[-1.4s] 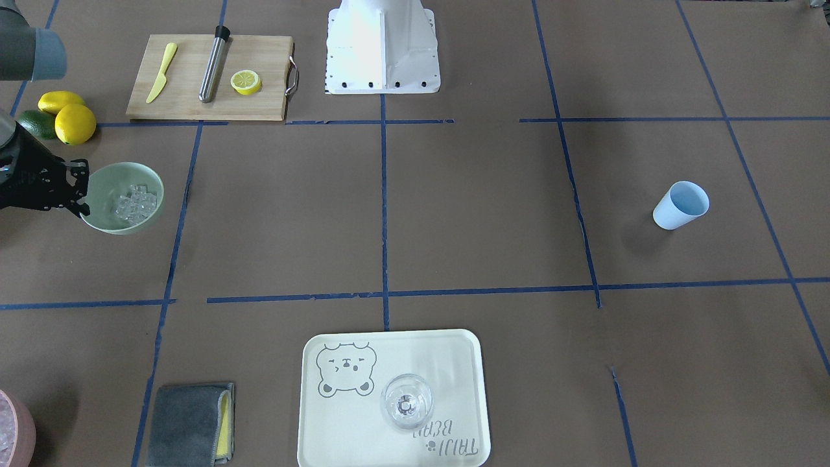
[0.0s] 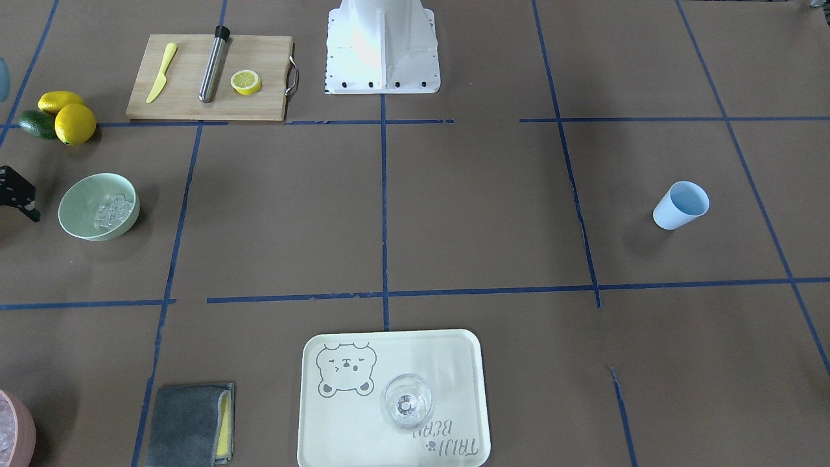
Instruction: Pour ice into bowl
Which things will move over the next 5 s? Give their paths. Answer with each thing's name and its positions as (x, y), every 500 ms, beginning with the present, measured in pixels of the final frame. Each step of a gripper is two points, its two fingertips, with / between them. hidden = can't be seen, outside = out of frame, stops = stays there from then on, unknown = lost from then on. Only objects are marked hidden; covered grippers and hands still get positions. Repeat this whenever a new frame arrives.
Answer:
robot's right gripper: (39, 221)/outside outside outside outside outside outside stops

